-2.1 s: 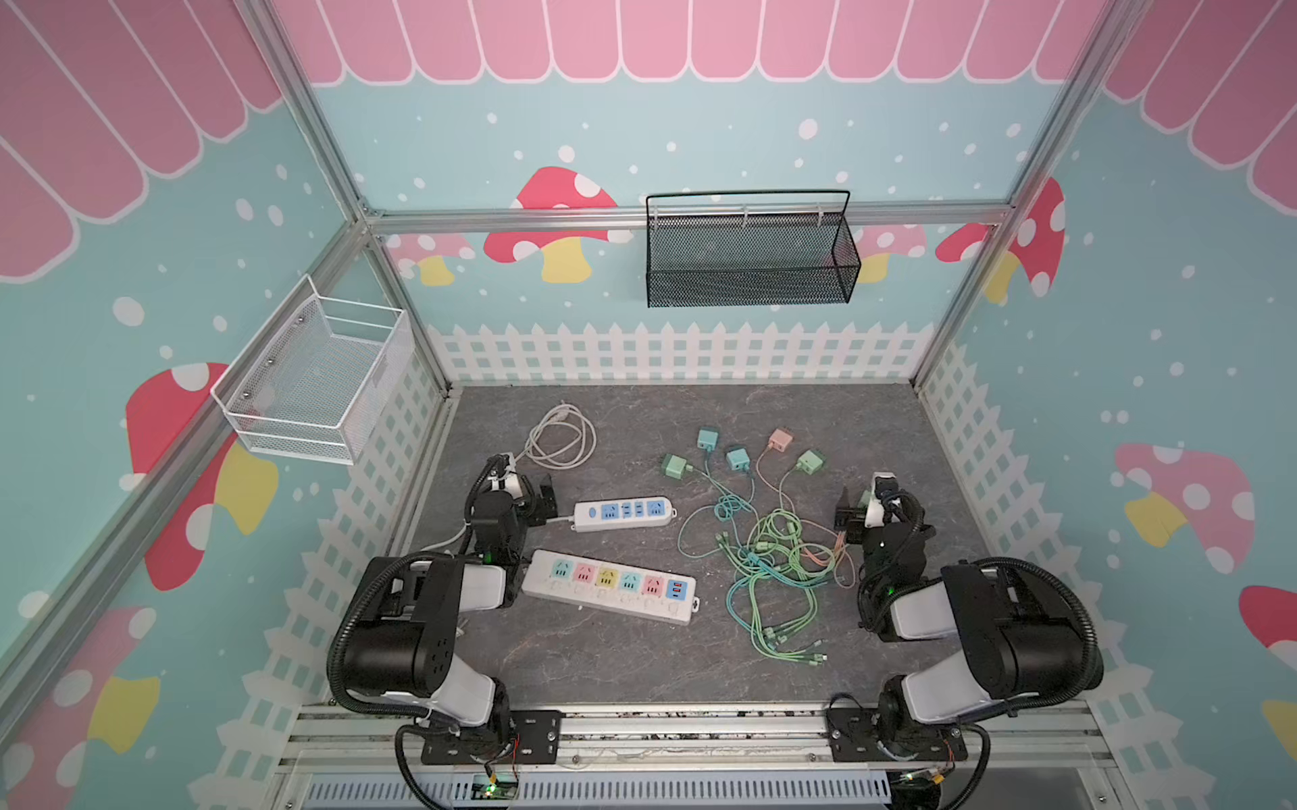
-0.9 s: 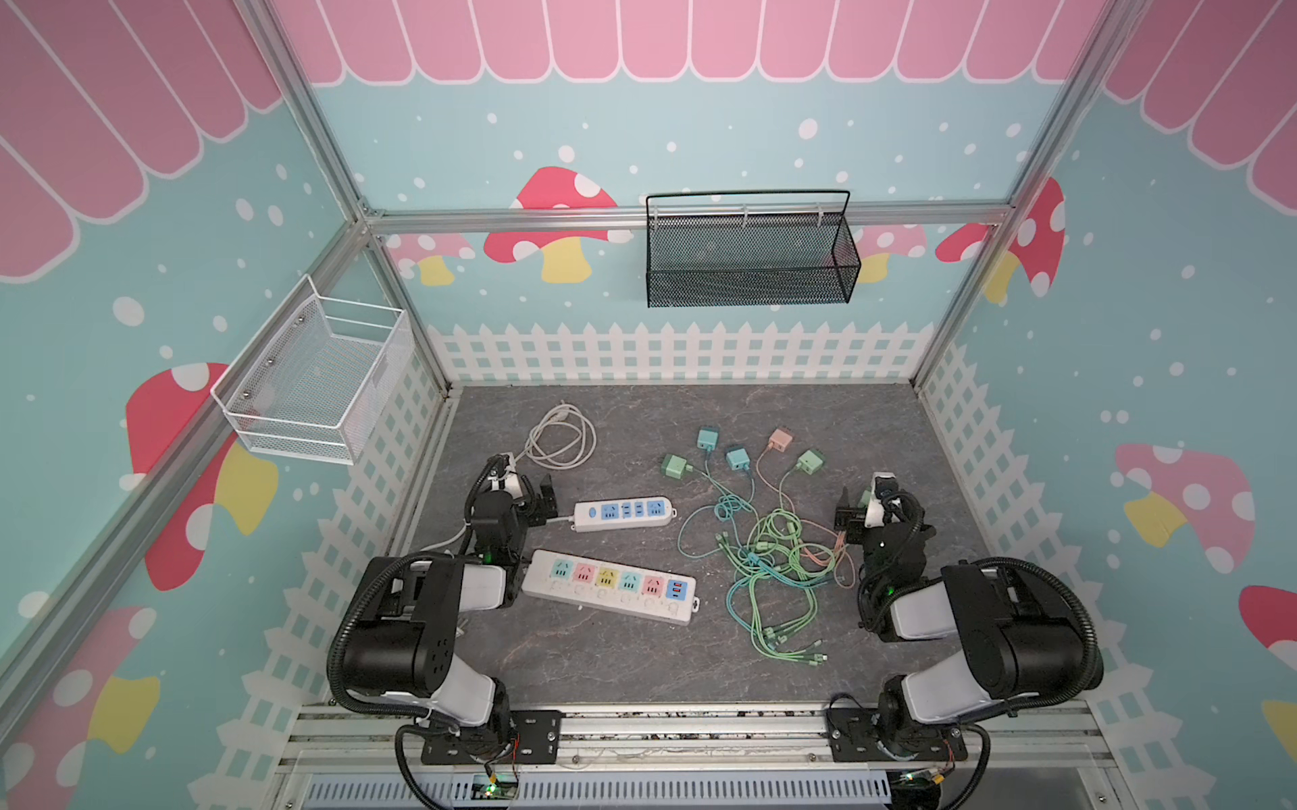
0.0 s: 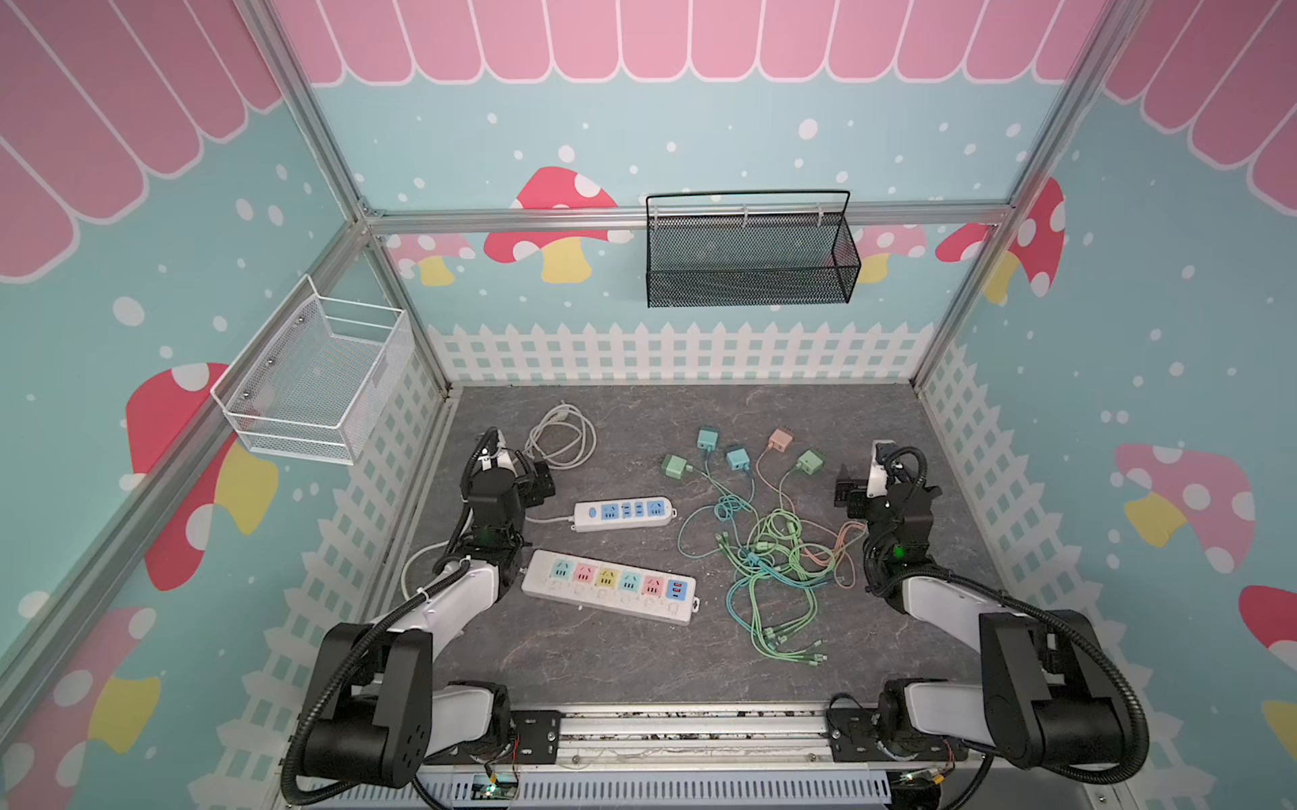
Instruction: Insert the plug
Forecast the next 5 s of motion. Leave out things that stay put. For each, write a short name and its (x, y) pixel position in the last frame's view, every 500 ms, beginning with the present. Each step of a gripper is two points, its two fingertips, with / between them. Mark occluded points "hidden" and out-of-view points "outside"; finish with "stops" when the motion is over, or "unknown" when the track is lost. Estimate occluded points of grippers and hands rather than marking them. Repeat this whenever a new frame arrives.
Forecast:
green charger plug: (675, 468) (675, 468) (675, 468) (675, 468) (674, 467) (672, 465) (671, 463) (671, 461) (675, 456) (676, 428) (676, 399)
robot's left gripper: (487, 466)/(539, 455) (496, 440)/(548, 427) (516, 474)/(567, 464) (522, 491)/(571, 481) (522, 496)/(571, 487) (521, 502)/(570, 493) (521, 505)/(570, 497) (523, 508)/(572, 499) (537, 510)/(582, 498) (554, 497)/(594, 485) (558, 496)/(596, 483)
robot's right gripper: (844, 467)/(898, 467) (822, 434)/(870, 424) (739, 437)/(772, 413) (686, 446)/(706, 421) (671, 466)/(688, 441) (669, 466)/(685, 444) (667, 473)/(681, 453) (670, 473)/(680, 459) (673, 468)/(682, 456) (678, 432)/(687, 415) (681, 405)/(691, 386)

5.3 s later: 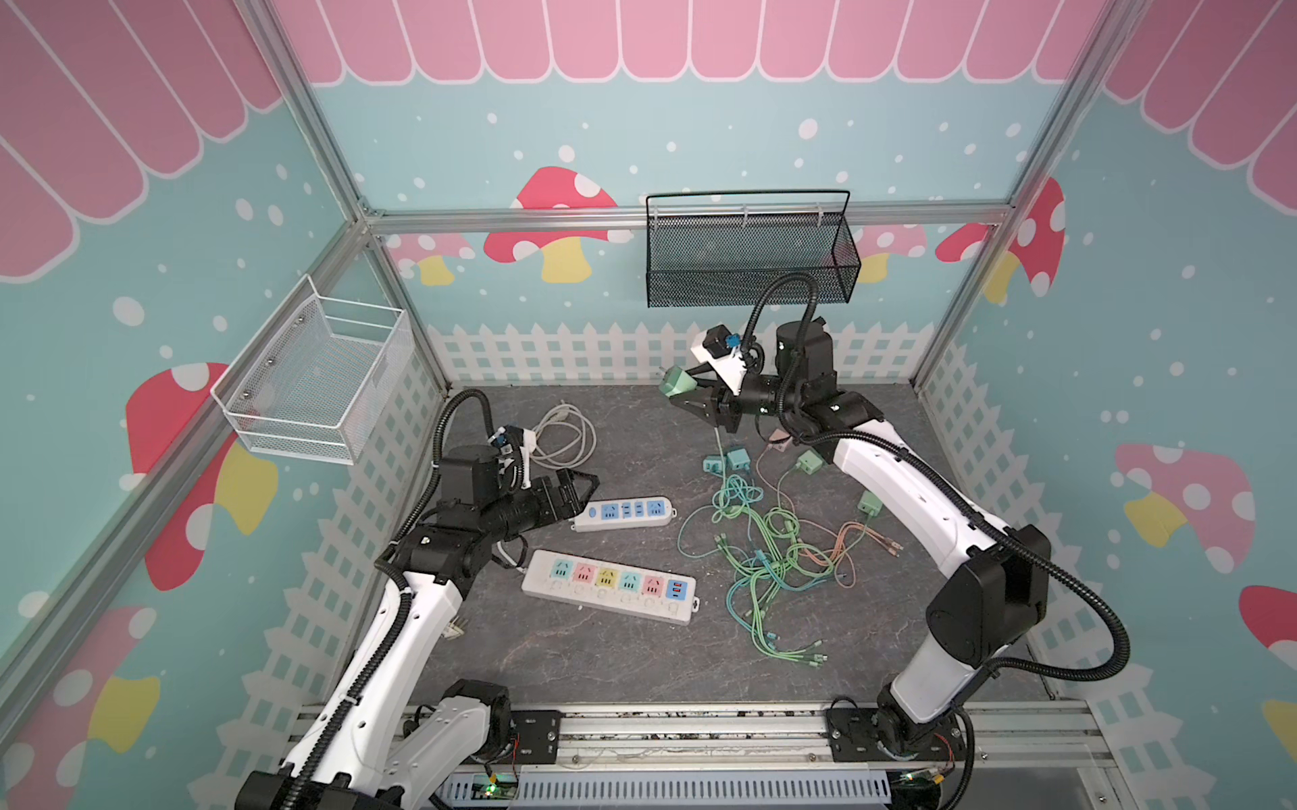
green charger plug: (677, 381) (690, 340) (728, 308) (744, 308) (758, 304) (762, 300) (776, 324) (736, 419) (710, 457) (699, 470) (695, 472)
teal charger plug: (713, 464) (729, 481) (733, 496) (737, 501) (740, 502) hidden (742, 500) (742, 500) hidden hidden hidden
robot's left gripper: (558, 494)/(596, 481) (598, 495)/(627, 488) (614, 495)/(647, 489) (653, 502)/(681, 505) (730, 530)/(752, 544) (755, 517)/(776, 531) (697, 503)/(729, 520) (641, 468)/(676, 472) (666, 474)/(692, 475) (677, 475)/(693, 473) (683, 473)/(688, 471)
robot's right gripper: (671, 398)/(680, 379) (682, 358)/(692, 337) (728, 317)/(739, 292) (740, 330)/(752, 306) (745, 322)/(760, 301) (749, 317)/(765, 297) (762, 336)/(782, 319) (728, 442)/(742, 423) (700, 477)/(710, 455) (685, 488)/(694, 463) (680, 491)/(690, 459)

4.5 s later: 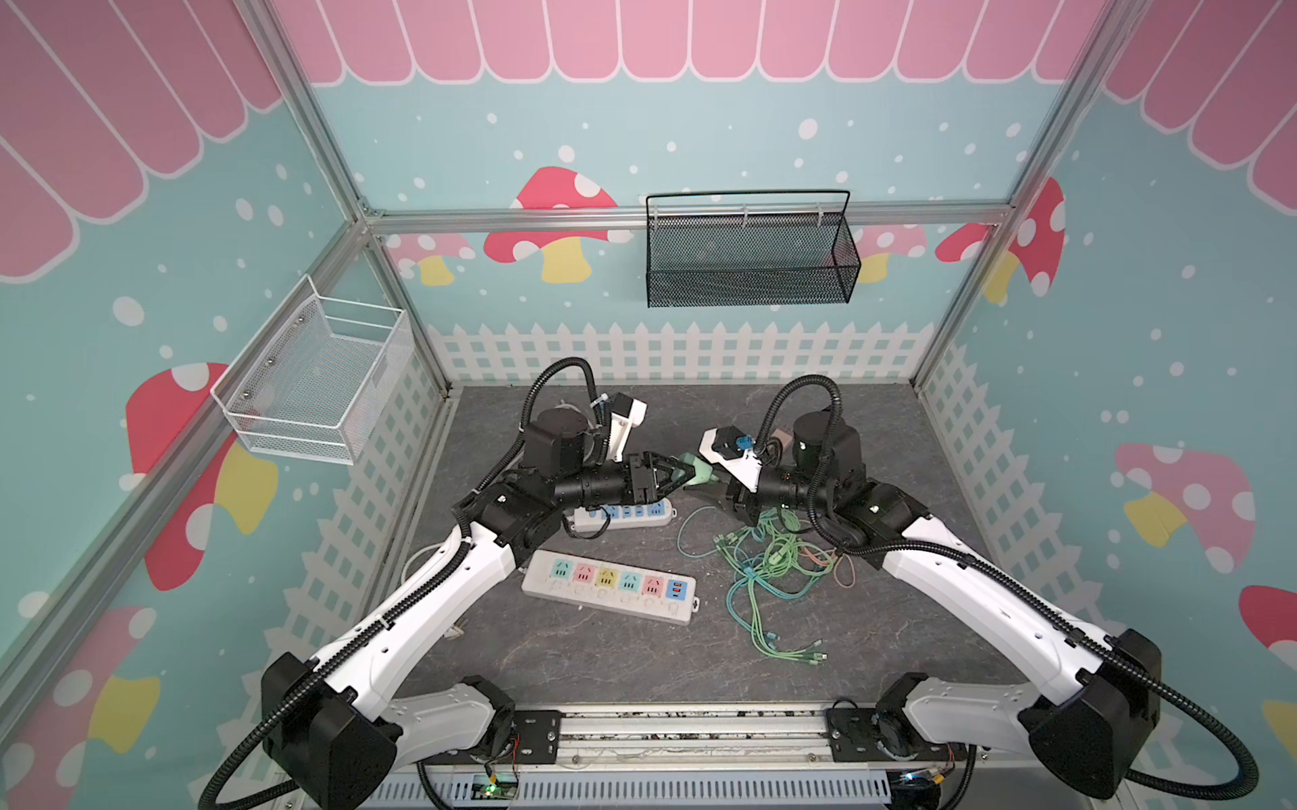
green charger plug: (699, 470) (695, 472) (667, 456) (658, 437) (655, 429) (655, 431) (655, 433) (653, 433) (641, 404) (617, 353) (607, 386)
robot's left gripper: (677, 475)/(693, 473) (683, 473)/(688, 471) (658, 456)/(664, 455) (642, 435)/(647, 436) (646, 435)/(648, 438) (645, 430)/(646, 434) (647, 436)/(648, 440) (647, 437)/(650, 442) (612, 452)/(630, 461) (572, 483)/(598, 484) (554, 506)/(583, 500)
robot's right gripper: (685, 488)/(694, 463) (680, 491)/(690, 459) (683, 486)/(705, 444) (688, 488)/(697, 466) (681, 464)/(681, 447) (673, 446)/(669, 429) (663, 440)/(659, 427) (659, 440)/(656, 433) (646, 420)/(647, 412) (624, 352)/(629, 344) (596, 377)/(603, 373)

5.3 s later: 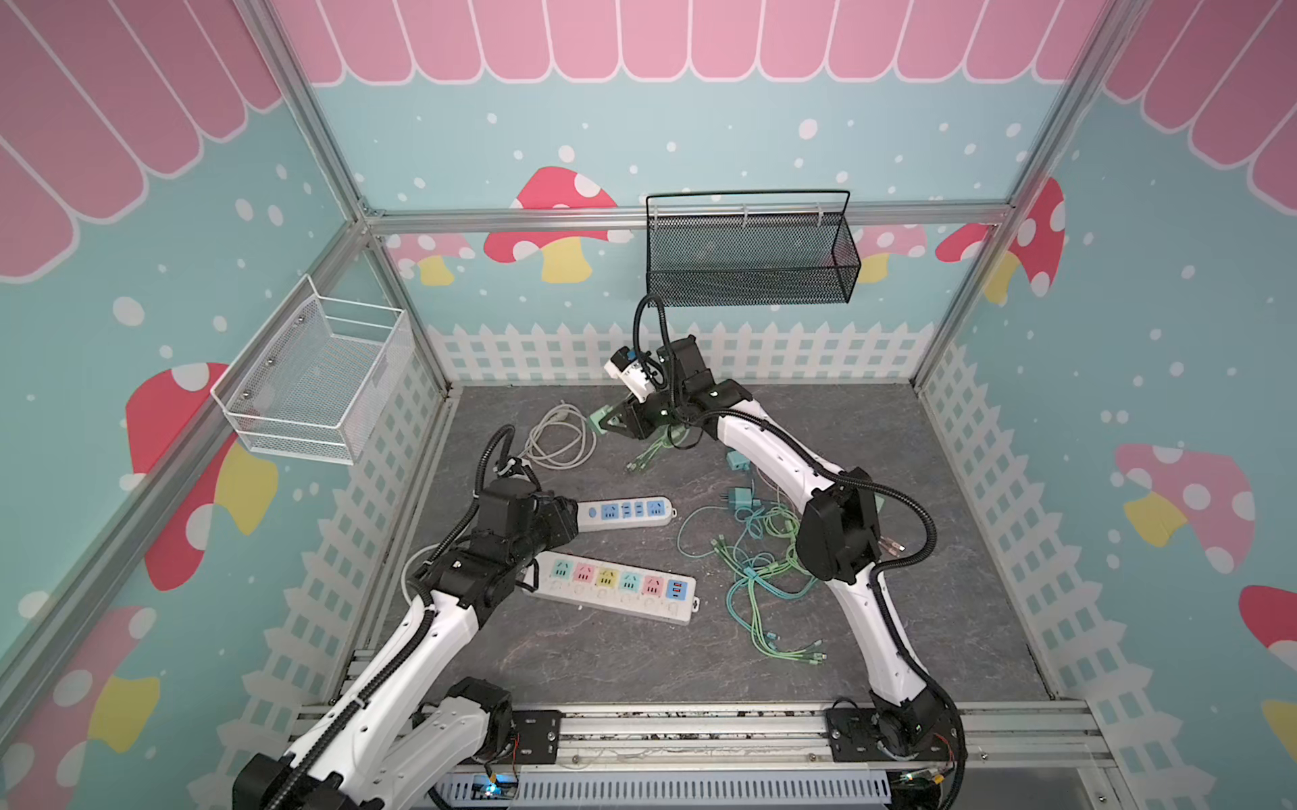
green charger plug: (604, 419) (614, 462) (615, 476) (616, 491) (617, 496) stops
robot's left gripper: (548, 514)/(575, 504) (551, 521)/(570, 509) (569, 514)/(582, 506) (575, 513)/(583, 509) (579, 511)/(587, 508) stops
robot's right gripper: (601, 421)/(608, 416) (613, 468)/(618, 460) (617, 496)/(620, 485) (619, 502)/(620, 490) stops

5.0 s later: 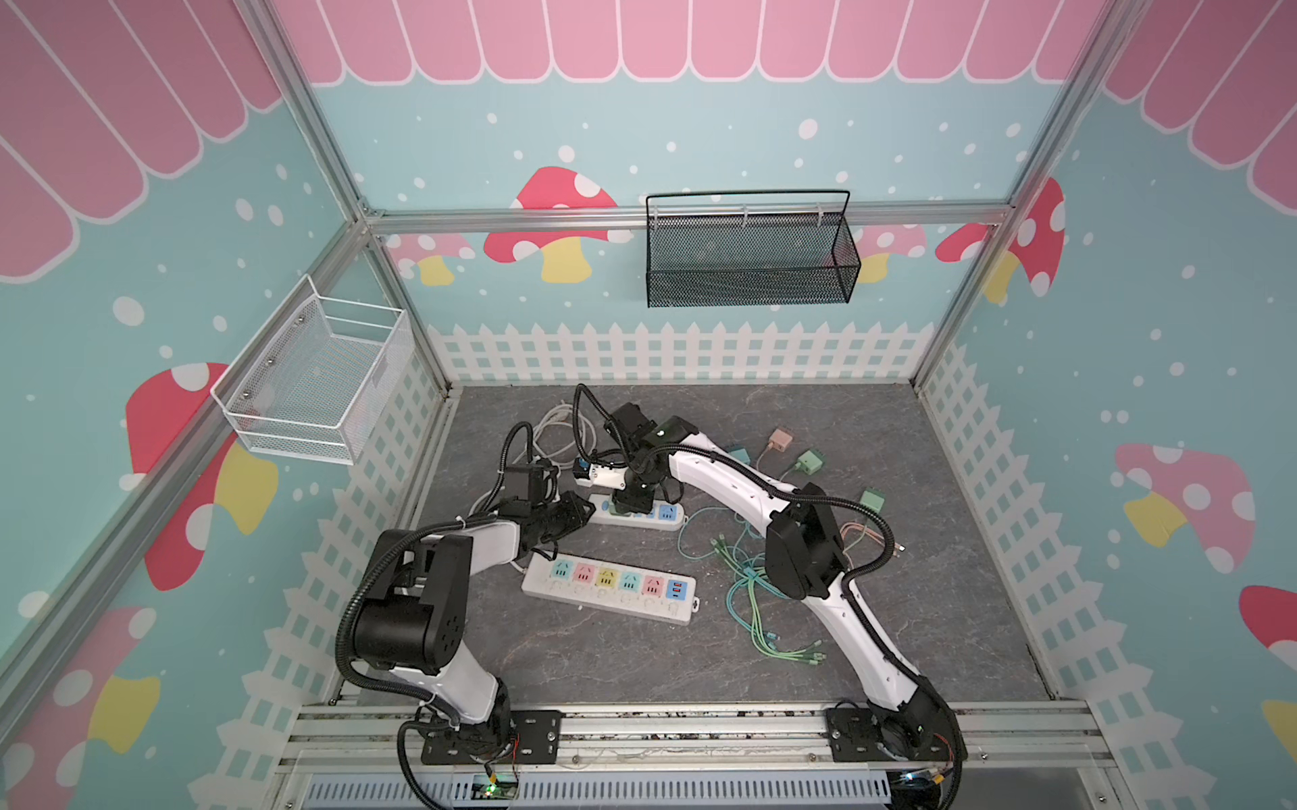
robot's left gripper: (587, 512)/(595, 507) (575, 519)/(589, 511) (567, 520)/(584, 510) (558, 515)/(579, 502) (556, 506)/(578, 493) (549, 496)/(573, 483) (537, 487)/(564, 475) stops
robot's right gripper: (620, 510)/(622, 499) (621, 515)/(624, 499) (632, 532)/(638, 505) (636, 556)/(639, 523) (642, 554)/(638, 524) (679, 449)/(699, 435) (662, 464)/(683, 452) (667, 467)/(684, 458) (670, 469)/(677, 466) (652, 453)/(653, 452) (629, 429)/(629, 429)

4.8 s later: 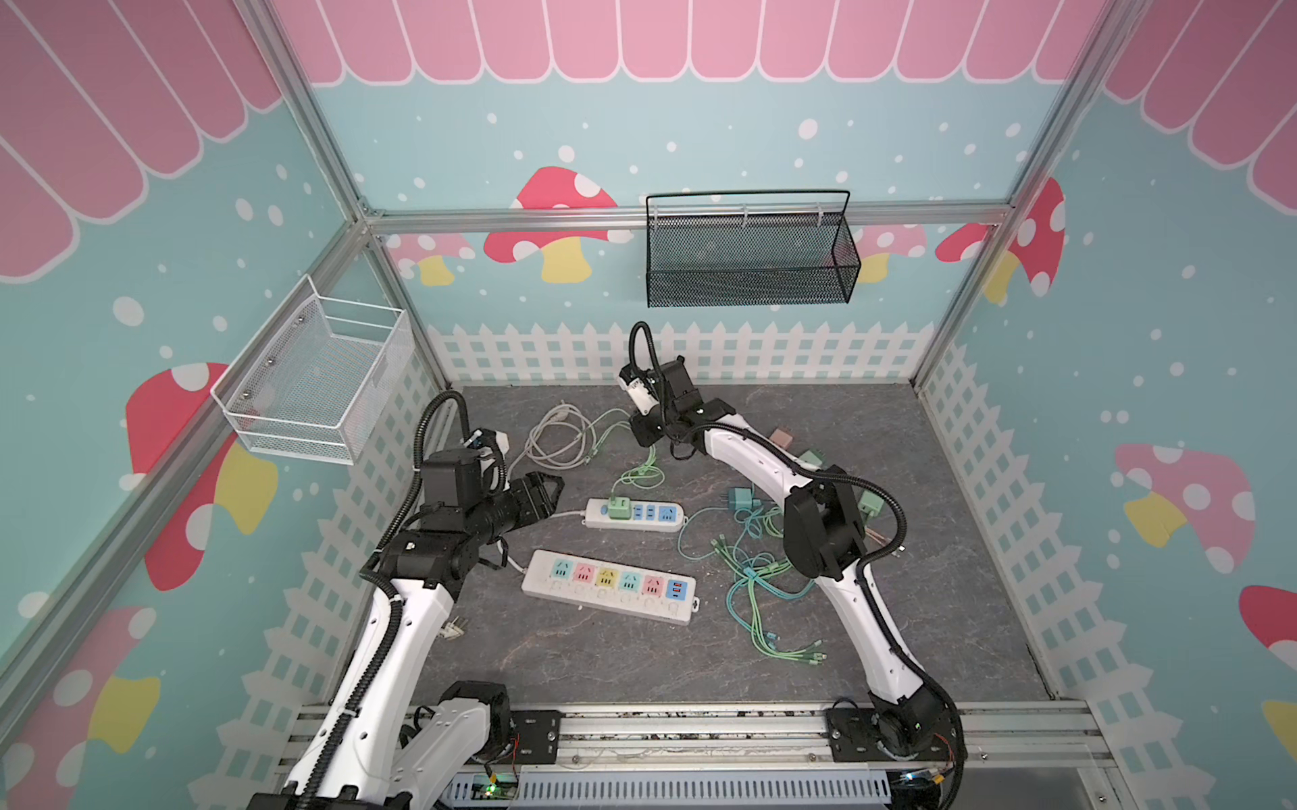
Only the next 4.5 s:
teal charger plug: (742, 500) (742, 500) (742, 500) (742, 500) (742, 500) (742, 500) (740, 500) (727, 497) (710, 493) (694, 489)
robot's left gripper: (531, 493)/(561, 482) (530, 492)/(560, 482) (531, 492)/(562, 481) (537, 489)/(568, 479) (539, 488)/(569, 478) (539, 488)/(569, 479) (539, 489)/(569, 479) (541, 489)/(570, 479) (593, 499)/(621, 496) (640, 496)/(668, 495)
robot's right gripper: (632, 419)/(633, 418) (628, 439)/(636, 433) (651, 410)/(677, 393) (713, 464)/(742, 450) (722, 455)/(751, 445) (720, 465)/(746, 456) (721, 465)/(736, 460) (701, 442)/(715, 435) (701, 441)/(714, 433) (733, 459)/(748, 452)

